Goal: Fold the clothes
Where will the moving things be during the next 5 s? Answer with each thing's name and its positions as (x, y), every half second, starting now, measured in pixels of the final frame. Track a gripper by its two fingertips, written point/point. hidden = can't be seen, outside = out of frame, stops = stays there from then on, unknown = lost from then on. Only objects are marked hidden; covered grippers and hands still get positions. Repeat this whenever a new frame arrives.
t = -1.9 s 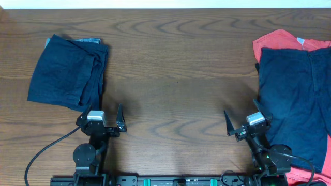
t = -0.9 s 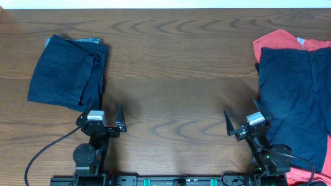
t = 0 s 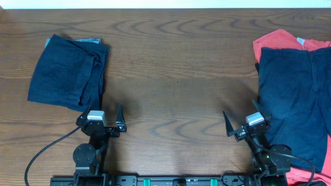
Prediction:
navy blue shorts: (301, 106) (301, 106) (301, 106) (301, 106) (301, 106) (301, 106) (297, 103) (260, 96) (239, 101) stops
robot's left gripper: (94, 104)/(121, 105) (101, 103)/(128, 108) (97, 99)/(125, 99) (103, 86)/(130, 83) (106, 87)/(132, 84) (106, 86)/(132, 82) (106, 83)/(132, 80) (81, 74)/(113, 71) (87, 70)/(118, 70) (158, 54)/(175, 62) (167, 57)/(183, 65)
robot's right gripper: (225, 112)/(251, 100) (219, 116)/(244, 101) (220, 102)/(244, 93) (229, 64)/(252, 64) (265, 56)/(282, 64) (270, 71)/(271, 71) (294, 49)/(294, 49) (228, 44)/(229, 44) (195, 56)/(216, 51) (237, 60)/(259, 64) (242, 65)/(264, 70)

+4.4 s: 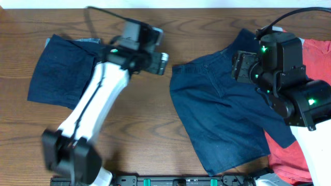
navy blue shorts: (239, 101) (239, 101) (226, 100) (203, 98) (172, 96) stops
robot's left gripper: (147, 56)/(166, 62) (167, 56)/(183, 64) (170, 69)/(174, 71) (125, 77)/(125, 77) (104, 71)/(111, 70) (119, 71)/(129, 72) (121, 70)/(131, 70) (120, 67)/(133, 68) (119, 67)/(134, 68) (118, 67)/(134, 68) (117, 70)/(135, 72)
robot's right gripper: (235, 57)/(257, 60) (242, 64)/(264, 70) (242, 65)/(264, 70) (244, 65)/(266, 70) (254, 68)/(272, 75) (238, 73)/(256, 76) (242, 62)/(242, 62) (249, 59)/(249, 59) (284, 75)/(284, 75) (258, 68)/(263, 69) (219, 68)/(237, 66)

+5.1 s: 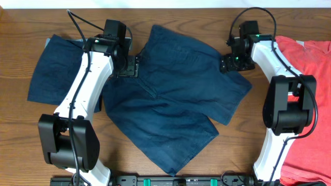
navy blue shorts: (172, 96) (172, 96) (172, 96) (174, 94) (187, 87) stops
robot's left gripper: (117, 70)/(135, 72) (117, 68)/(136, 70) (117, 68)/(136, 70) (117, 68)/(136, 69) (117, 69)/(136, 70) (121, 71)/(136, 72) (128, 79)/(136, 80) (127, 87)/(136, 88) (127, 86)/(135, 87) (120, 86)/(135, 88) (126, 94)/(127, 94)
robot's right gripper: (222, 69)/(239, 67) (245, 54)/(245, 54) (230, 77)/(244, 75) (240, 70)/(240, 70) (246, 45)/(260, 45) (238, 54)/(246, 56) (224, 77)/(231, 80) (227, 102)/(238, 105) (244, 94)/(244, 94) (232, 103)/(247, 106) (241, 90)/(241, 90)

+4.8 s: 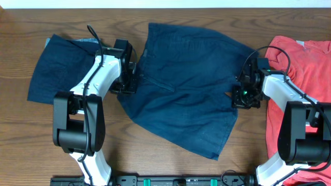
navy blue shorts: (187, 87) (188, 81) (189, 75) (185, 78) (185, 78) (183, 78) (183, 77) (182, 79) (177, 84) (176, 97) (177, 95)
robot's left gripper: (126, 94)/(127, 94) (122, 93)/(132, 94) (128, 95)/(128, 95) (119, 98)/(133, 100) (126, 102)/(127, 102) (113, 103)/(122, 102) (119, 115)/(129, 112) (127, 122)/(128, 121) (119, 120)/(120, 120) (112, 128)/(113, 128) (108, 101)/(109, 100)
robot's right gripper: (234, 105)/(234, 105) (244, 65)/(259, 68) (242, 78)/(257, 82) (230, 115)/(243, 120) (226, 121)/(233, 125) (234, 126)/(234, 126) (238, 121)/(238, 121) (238, 121)/(238, 121) (249, 112)/(249, 112) (262, 107)/(262, 107) (247, 59)/(247, 59)

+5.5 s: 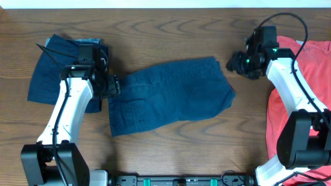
navy blue shorts: (171, 96) (171, 96) (183, 100) (188, 101) stops
robot's left gripper: (99, 94)/(117, 90) (111, 105)/(123, 102) (115, 111)/(127, 109) (129, 105)/(133, 105) (126, 112)/(127, 112) (137, 97)/(139, 97) (114, 106)/(125, 105) (143, 92)/(144, 92) (129, 103)/(130, 102) (131, 94)/(135, 93) (162, 118)/(163, 118)
robot's right gripper: (228, 66)/(240, 71) (230, 97)/(237, 98) (249, 109)/(256, 113) (242, 87)/(243, 88) (208, 103)/(208, 103) (210, 108)/(210, 108) (210, 108)/(210, 108) (209, 107)/(211, 108) (210, 108)/(210, 108) (215, 74)/(217, 74) (205, 83)/(207, 83)

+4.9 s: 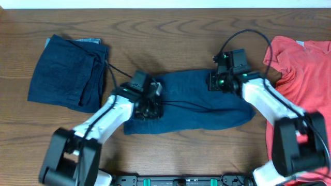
navy blue shorts: (187, 102) (188, 102) (190, 105) (192, 107) (195, 109) (196, 107) (194, 107) (191, 108) stops
robot's left gripper: (161, 115)/(163, 115) (156, 131)/(157, 131) (164, 87)/(167, 87) (160, 86)/(162, 87) (135, 77)/(140, 76) (164, 99)/(168, 100) (154, 129)/(156, 129) (145, 129)/(147, 129) (162, 89)/(165, 89) (157, 100)/(159, 100) (133, 95)/(147, 96)
robot's right gripper: (207, 81)/(208, 82) (213, 76)/(216, 76) (206, 90)/(210, 90) (198, 119)/(200, 120) (206, 121)/(210, 122) (206, 88)/(207, 88) (190, 93)/(190, 93) (204, 78)/(205, 79) (222, 103)/(222, 103) (241, 120)/(241, 120) (247, 101)/(248, 101)

